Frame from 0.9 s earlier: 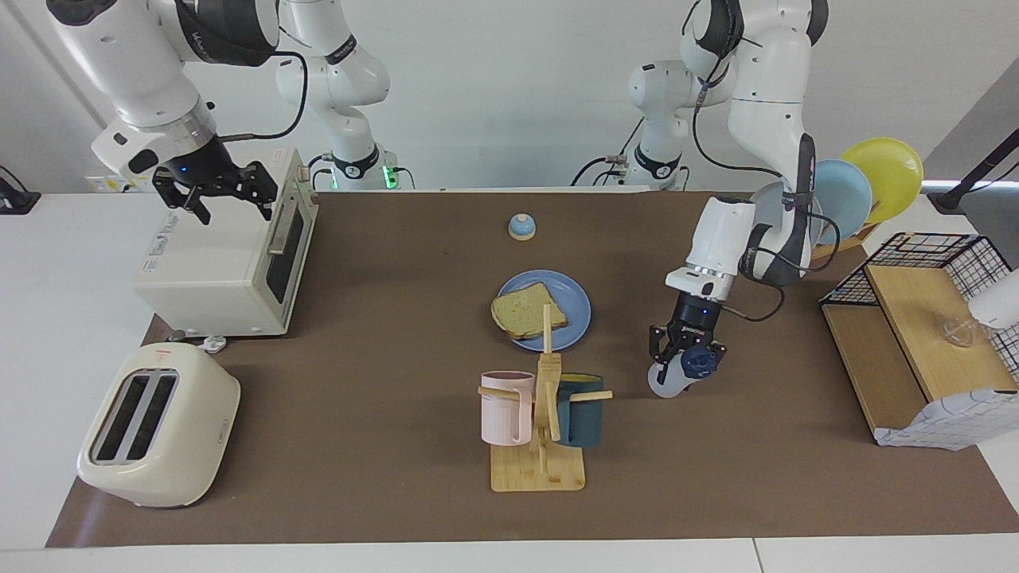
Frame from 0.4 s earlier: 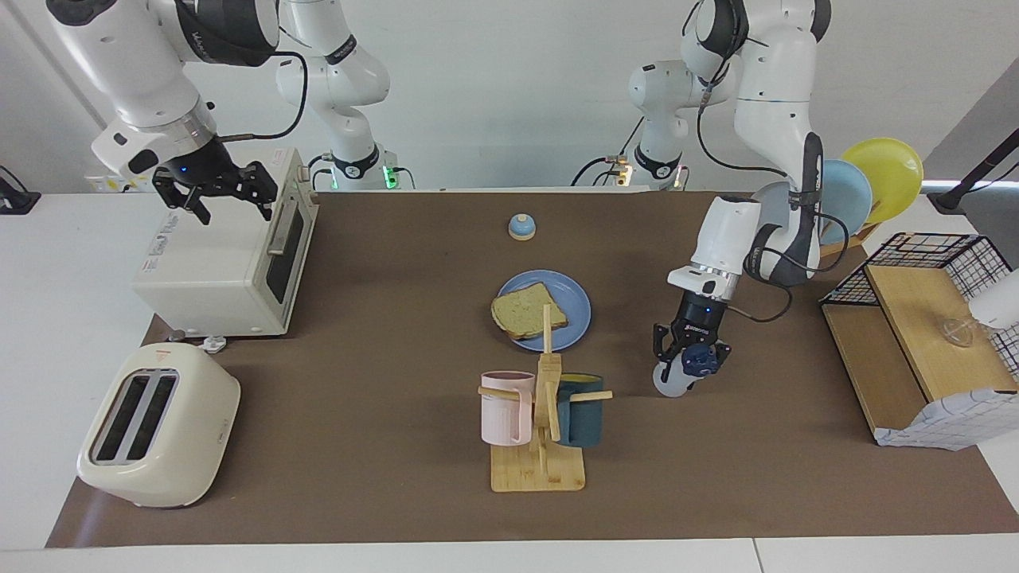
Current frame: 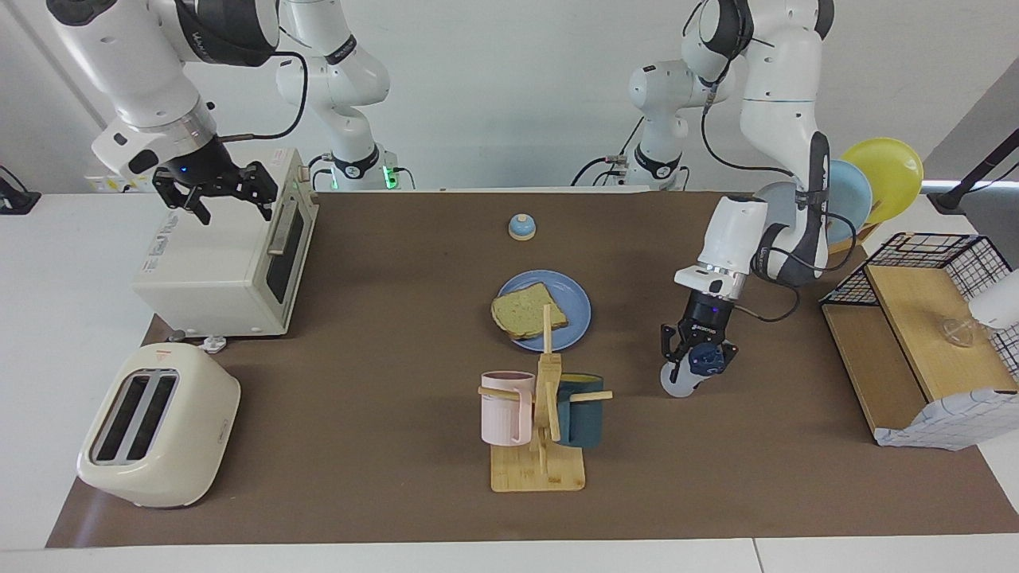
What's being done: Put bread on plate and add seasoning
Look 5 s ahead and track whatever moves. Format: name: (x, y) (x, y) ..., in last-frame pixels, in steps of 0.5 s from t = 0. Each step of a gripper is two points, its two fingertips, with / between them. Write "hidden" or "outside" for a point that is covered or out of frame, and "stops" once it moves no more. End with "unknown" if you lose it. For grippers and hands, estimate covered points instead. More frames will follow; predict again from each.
robot's left gripper: (676, 383)/(696, 389) (665, 377)/(701, 387) (671, 373)/(715, 385) (669, 367)/(713, 379) (666, 351)/(710, 363) (649, 323)/(693, 336) (602, 303)/(644, 319) (574, 296)/(618, 307) (569, 293)/(616, 299) (551, 276)/(600, 277) (544, 254)/(595, 254)

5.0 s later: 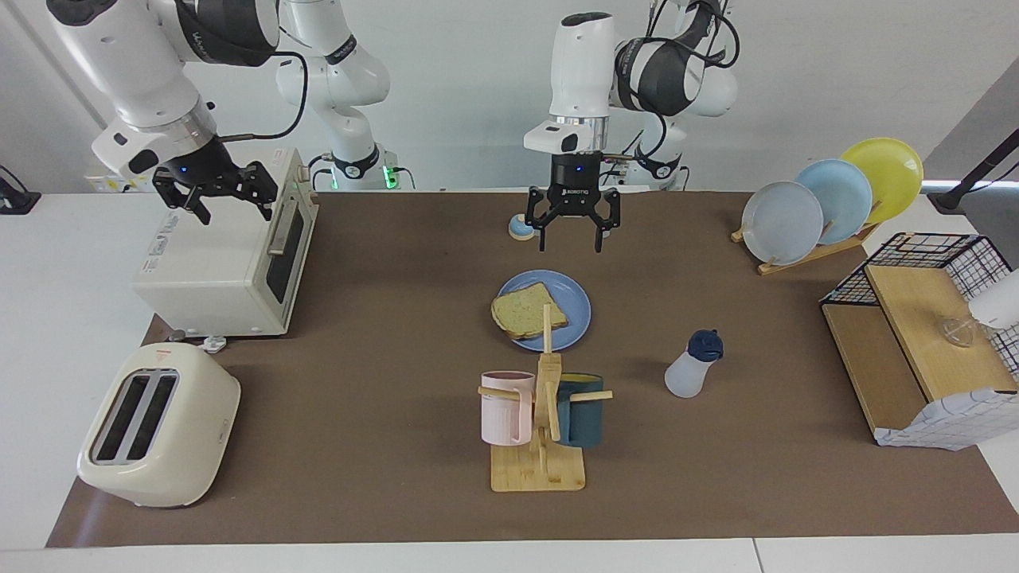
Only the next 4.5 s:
robot's left gripper: (545, 251)/(596, 252) (581, 242)/(636, 243) (664, 244)/(721, 247) (743, 244)/(800, 250) (755, 234)/(811, 238) (750, 219)/(806, 224) (755, 215)/(810, 217) (764, 226)/(815, 226) (760, 218)/(812, 218) (758, 217)/(810, 217)

